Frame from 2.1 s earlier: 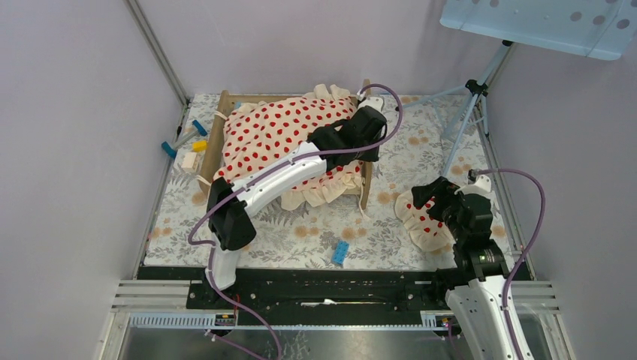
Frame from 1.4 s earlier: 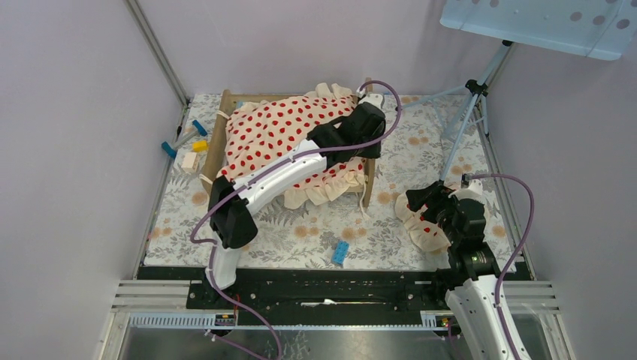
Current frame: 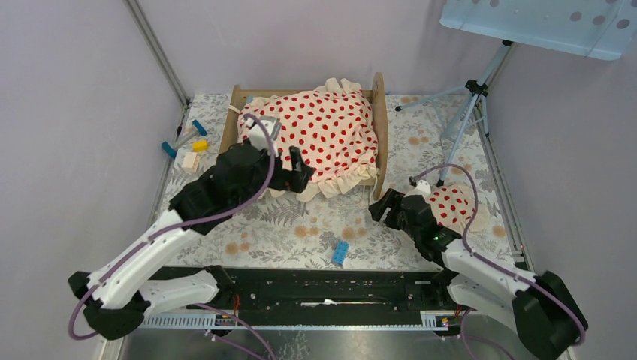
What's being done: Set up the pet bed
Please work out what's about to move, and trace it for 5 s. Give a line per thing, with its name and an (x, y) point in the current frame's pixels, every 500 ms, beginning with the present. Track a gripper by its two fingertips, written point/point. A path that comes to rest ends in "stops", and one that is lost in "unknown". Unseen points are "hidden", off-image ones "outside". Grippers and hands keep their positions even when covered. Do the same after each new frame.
large red-dotted cushion: (309, 141) (309, 141) (307, 138) (302, 135) stops
robot's left gripper: (283, 162)/(313, 169) (267, 176)/(297, 181) (261, 182)/(291, 186) (258, 186)/(288, 190) (256, 191)/(286, 194) (256, 193)/(285, 196) (256, 197)/(285, 200) (256, 201)/(285, 203) stops
robot's right gripper: (370, 207)/(387, 212) (362, 199)/(379, 205) (357, 187)/(374, 193) (359, 181)/(374, 187) (358, 186)/(373, 192) (363, 190)/(370, 192) (370, 197)/(371, 197) (373, 215)/(373, 215) (378, 229)/(380, 229) (382, 225)/(394, 228) (382, 206)/(388, 207)

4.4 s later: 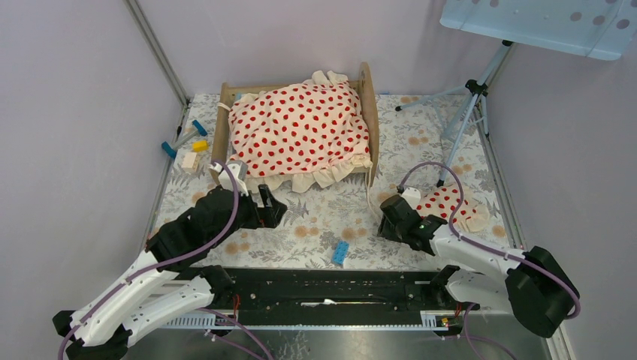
robot's right gripper: (380, 229)/(389, 231) (383, 210)/(389, 211) (376, 202)/(383, 203) (368, 201)/(375, 201) (372, 201)/(372, 201) (379, 217)/(379, 217) (380, 225)/(380, 225) (380, 226)/(380, 226) (381, 234)/(381, 234) (376, 220)/(382, 220) (367, 214)/(373, 214)

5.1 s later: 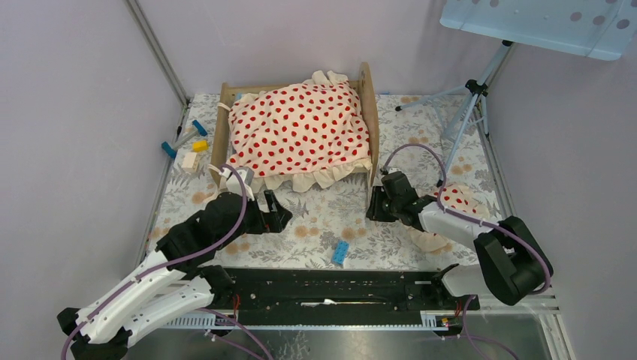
robot's right gripper: (367, 215)/(374, 215) (361, 217)/(367, 216) (364, 221)/(368, 221) (370, 229)/(375, 229) (371, 234)/(377, 234) (376, 235)/(376, 235) (371, 218)/(371, 218) (384, 214)/(384, 214) (390, 209)/(390, 209) (384, 210)/(384, 210) (366, 210)/(366, 210)

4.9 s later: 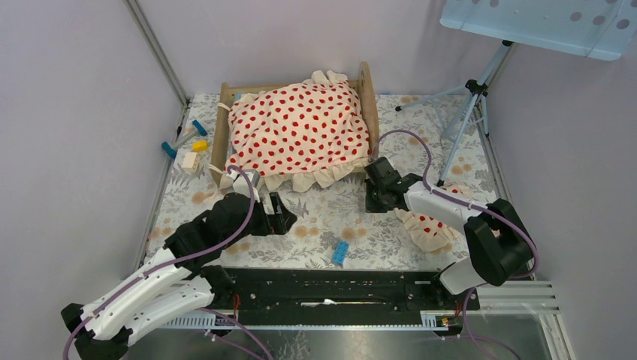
robot's left gripper: (269, 216)/(295, 216) (268, 216)/(295, 216) (276, 212)/(301, 214) (334, 207)/(353, 230) (355, 201)/(355, 228) (362, 202)/(355, 221) (375, 196)/(367, 211) (374, 206)/(367, 216) (376, 203)/(369, 213) (374, 200)/(367, 210) (373, 197)/(367, 205)
robot's right gripper: (368, 210)/(368, 210) (355, 207)/(362, 208) (374, 205)/(387, 207) (402, 191)/(418, 194) (410, 199)/(429, 201) (421, 199)/(442, 202) (422, 195)/(443, 198) (441, 193)/(458, 197) stops

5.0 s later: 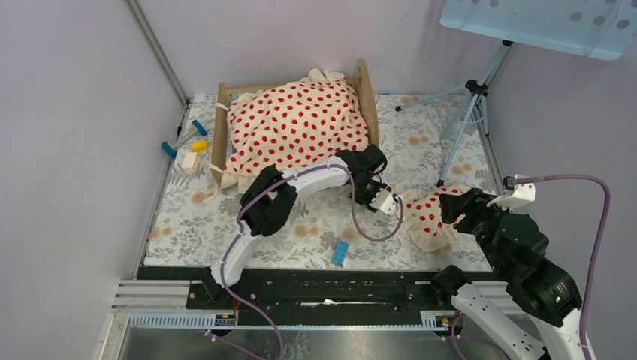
robot's left gripper: (373, 197)/(367, 206) (375, 203)/(369, 210) (373, 206)/(369, 210) (371, 208)/(369, 211) (364, 224)/(364, 224) (365, 223)/(365, 223) (366, 217)/(366, 218) (367, 207)/(367, 207) (365, 197)/(365, 198) stops
robot's right gripper: (441, 193)/(459, 197) (441, 195)/(459, 198) (441, 195)/(460, 198) (441, 197)/(461, 200) (440, 198)/(460, 201) (424, 197)/(443, 200) (404, 193)/(422, 197) (385, 193)/(399, 198) (374, 186)/(384, 191) (370, 188)/(378, 193) (364, 186)/(371, 191)

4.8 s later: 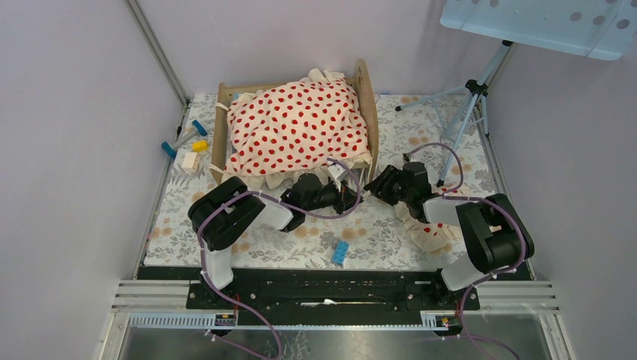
robot's left gripper: (363, 198)/(363, 198) (363, 198)/(364, 198) (363, 198)/(363, 198) (364, 196)/(364, 196) (364, 192)/(364, 192) (365, 187)/(366, 187) (365, 189)/(366, 189) (369, 186)/(369, 187) (372, 188)/(373, 188) stops
robot's right gripper: (365, 187)/(373, 192) (362, 186)/(367, 190) (364, 182)/(364, 182) (363, 187)/(363, 187) (363, 192)/(363, 192) (368, 190)/(368, 190) (373, 187)/(374, 187) (374, 186)/(375, 186) (373, 188)/(375, 188) (374, 187)/(380, 190) (385, 184)/(393, 188)

